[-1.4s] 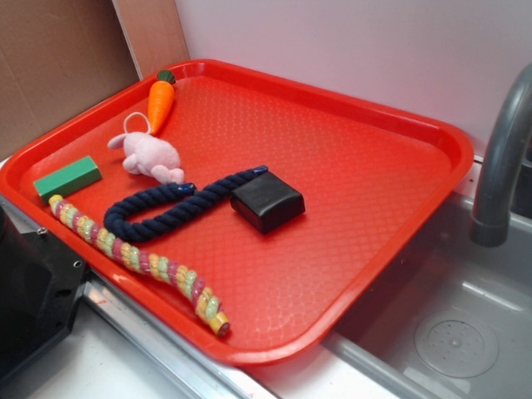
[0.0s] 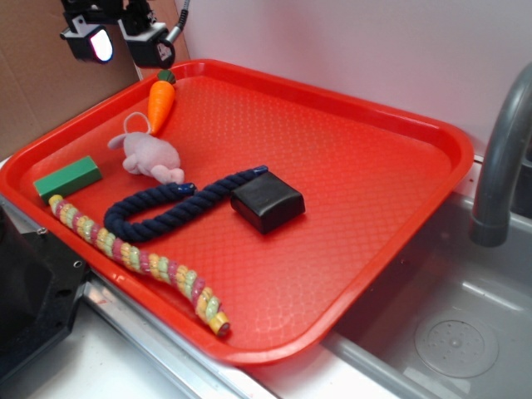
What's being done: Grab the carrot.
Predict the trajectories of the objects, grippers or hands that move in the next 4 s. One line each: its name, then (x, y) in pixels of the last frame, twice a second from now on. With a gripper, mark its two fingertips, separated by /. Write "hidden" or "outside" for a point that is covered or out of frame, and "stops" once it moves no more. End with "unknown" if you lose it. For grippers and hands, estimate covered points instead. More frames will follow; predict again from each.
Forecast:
black robot gripper: (97, 61)/(145, 66) (93, 61)/(142, 66) (101, 87)/(157, 79) (124, 129)/(177, 117) (143, 118)/(191, 113) outside outside outside outside

